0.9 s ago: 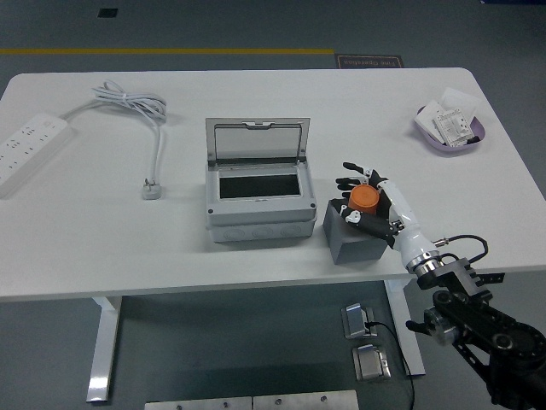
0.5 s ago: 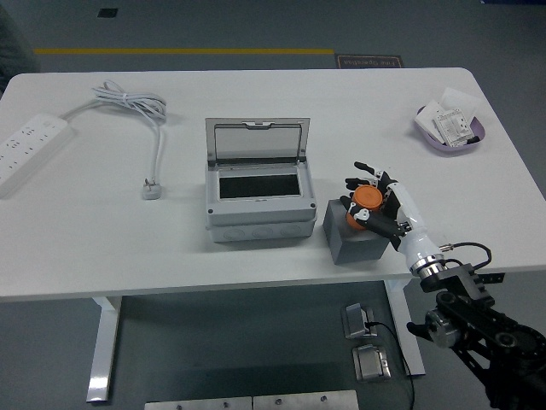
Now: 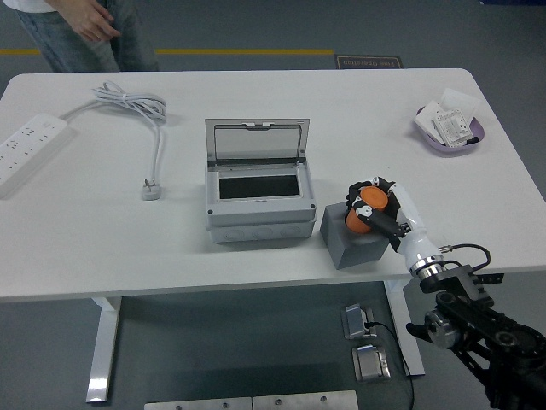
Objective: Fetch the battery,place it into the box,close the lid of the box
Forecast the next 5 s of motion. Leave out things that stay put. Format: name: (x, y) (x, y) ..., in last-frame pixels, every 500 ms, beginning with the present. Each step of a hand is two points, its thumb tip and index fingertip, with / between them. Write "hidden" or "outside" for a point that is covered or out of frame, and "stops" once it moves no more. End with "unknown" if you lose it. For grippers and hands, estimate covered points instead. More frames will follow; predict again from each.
orange cylindrical battery: (367, 209) (364, 202) (361, 185) (329, 159) (269, 169) (261, 172) (262, 173) (268, 186) (260, 186) stops
black and white robot hand: (354, 201)/(351, 189) (348, 189)/(343, 177) (340, 169)/(336, 158) (299, 152)/(293, 140) (234, 175)/(230, 157) (226, 178)/(223, 161) (227, 178)/(225, 161) (215, 194)/(218, 164) (226, 150)/(231, 123) (230, 115)/(238, 93) (232, 103)/(243, 76)
human hand on the left: (113, 20)/(119, 35) (160, 62)/(165, 73) (205, 103)/(203, 119) (206, 149)/(202, 163) (207, 154)/(202, 164) stops
human hand on the right: outside outside (286, 101)/(297, 118) (295, 142)/(306, 155) (298, 146)/(307, 157) (299, 150)/(307, 161) stops

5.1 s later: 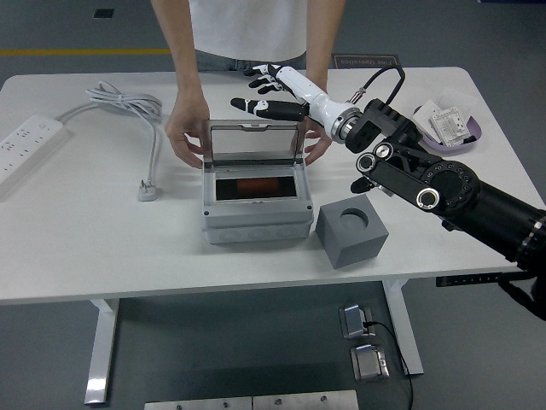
transparent box lid: (253, 141) (253, 142) (253, 148) (255, 161) (260, 188) stops
black and white robot hand: (232, 102)/(244, 73) (226, 126)/(238, 95) (228, 148)/(237, 115) (232, 177)/(239, 141) (244, 180)/(252, 146) (288, 150)/(299, 117) (353, 138)/(367, 109) (424, 147)/(429, 116) (482, 158)/(471, 122) (510, 154)/(491, 118) (517, 151)/(495, 115)
human hand on the left: (207, 155)/(203, 165) (207, 155)/(203, 165) (208, 155)/(203, 165) (210, 155)/(203, 166) (199, 129)/(195, 140) (157, 25)/(162, 38) outside outside outside outside outside
human hand on the right: (299, 150)/(306, 163) (299, 150)/(306, 163) (298, 150)/(306, 163) (296, 149)/(307, 162) (295, 147)/(309, 158) (294, 139)/(311, 146) outside outside outside outside outside

